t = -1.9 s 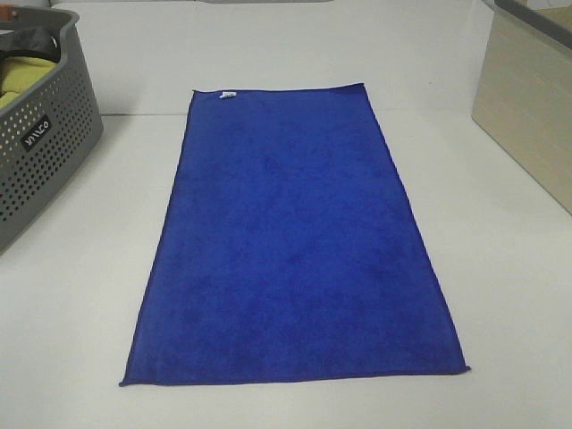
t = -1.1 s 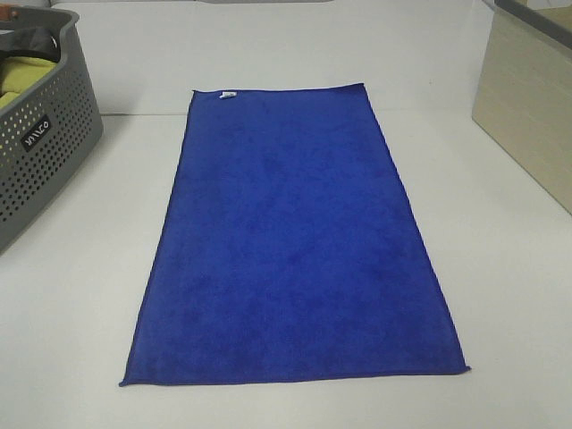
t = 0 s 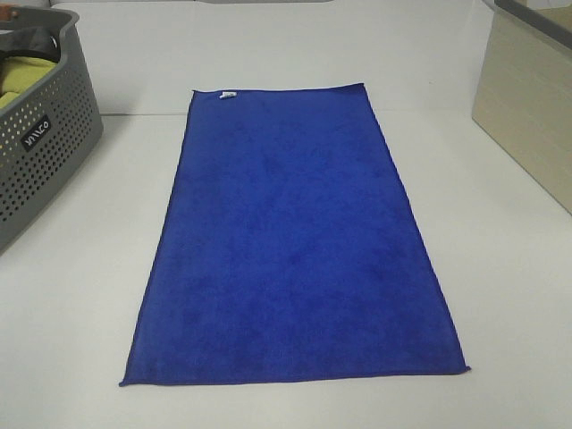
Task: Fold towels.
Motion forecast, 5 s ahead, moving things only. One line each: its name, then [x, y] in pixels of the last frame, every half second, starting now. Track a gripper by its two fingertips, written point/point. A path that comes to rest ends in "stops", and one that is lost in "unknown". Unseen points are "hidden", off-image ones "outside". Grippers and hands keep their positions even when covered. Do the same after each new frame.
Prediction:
left gripper: outside outside outside outside outside outside [38, 257]/[0, 284] [85, 279]/[35, 304] [135, 314]/[80, 337] [169, 317]/[120, 340] [191, 306]/[159, 326]
right gripper: outside outside outside outside outside outside [541, 308]/[570, 324] [500, 304]/[556, 318] [453, 309]/[517, 326] [421, 308]/[475, 329] [404, 307]/[438, 326]

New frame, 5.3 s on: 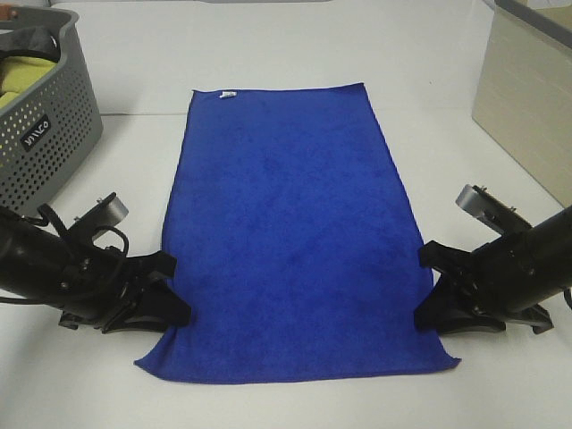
blue towel: [291, 239] [291, 237] [284, 256] [276, 277] [277, 233] [281, 187] [278, 177] [275, 170] stops
left gripper: [189, 315]/[184, 321] [179, 307]/[176, 314] [152, 328]/[148, 336] [123, 351]/[118, 360] [152, 249]/[147, 256] [189, 144]/[184, 149] [192, 124]/[188, 130] [194, 111]/[188, 117] [206, 106]/[181, 115] [208, 126]/[169, 140] [190, 160]/[148, 175]
right gripper: [416, 318]/[422, 326] [427, 322]/[431, 329] [436, 342]/[440, 350] [445, 363]/[450, 373] [424, 246]/[428, 253] [399, 122]/[404, 127] [386, 116]/[391, 121] [374, 119]/[379, 124] [363, 114]/[385, 125] [359, 118]/[395, 136] [369, 145]/[407, 164]

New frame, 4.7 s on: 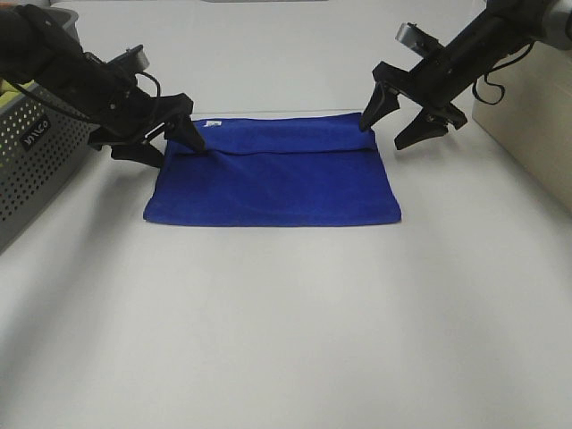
blue towel: [273, 173] [273, 173] [273, 173] [276, 173] [271, 194] [267, 233] [263, 198] stops
left gripper: [202, 147]/[164, 164] [179, 171]/[134, 186] [182, 189]/[138, 206] [182, 202]/[170, 208] [164, 234]/[160, 239] [135, 262]/[131, 268] [145, 173]/[140, 179] [165, 173]/[160, 179] [176, 178]/[142, 189] [154, 143]/[100, 153] [92, 54]/[25, 60]
right gripper: [362, 127]/[398, 146] [375, 160]/[415, 179] [365, 184]/[404, 203] [365, 198]/[377, 203] [383, 223]/[389, 224] [398, 274]/[403, 278] [381, 179]/[386, 181] [372, 177]/[378, 180] [358, 171]/[392, 187] [375, 134]/[426, 155] [436, 90]/[501, 109]

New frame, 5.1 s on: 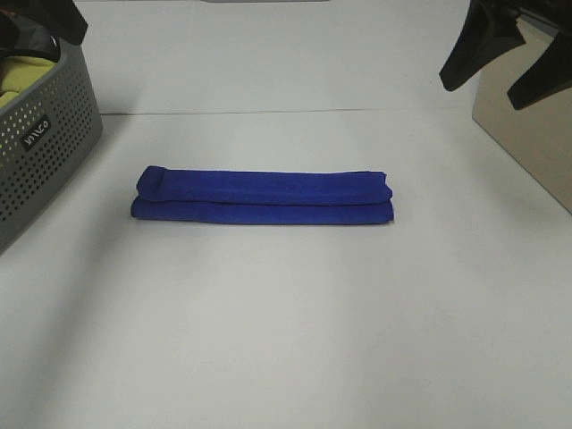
blue towel: [264, 198] [264, 198] [264, 198] [264, 198] [264, 198] [264, 198] [263, 198] [242, 197] [245, 193] [255, 188] [267, 197]
left gripper: [81, 38]/[13, 45] [80, 42]/[9, 57] [153, 131]/[97, 142] [183, 164]/[137, 177] [187, 181]/[143, 190] [178, 183]/[134, 191] [187, 186]/[156, 189] [164, 181]/[152, 184] [208, 165]/[191, 166] [269, 145]/[240, 146] [328, 114]/[285, 137]
right gripper: [447, 86]/[515, 105] [460, 99]/[531, 118] [441, 117]/[509, 133] [431, 132]/[497, 147] [429, 135]/[495, 149] [429, 134]/[495, 148] [429, 133]/[494, 147] [429, 133]/[494, 147] [428, 133]/[493, 147] [426, 132]/[491, 147] [420, 128]/[484, 146]

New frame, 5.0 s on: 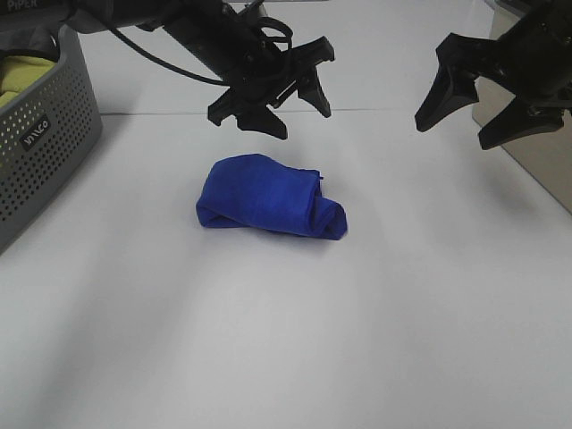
left gripper: [328, 114]/[285, 137] [222, 20]/[148, 13] outside outside outside outside outside outside outside outside outside
right gripper: [420, 128]/[484, 146] [322, 86]/[361, 126] [270, 117]/[308, 153] [265, 136]/[309, 165] [292, 140]/[344, 157] [444, 162]/[514, 155] outside outside outside outside outside

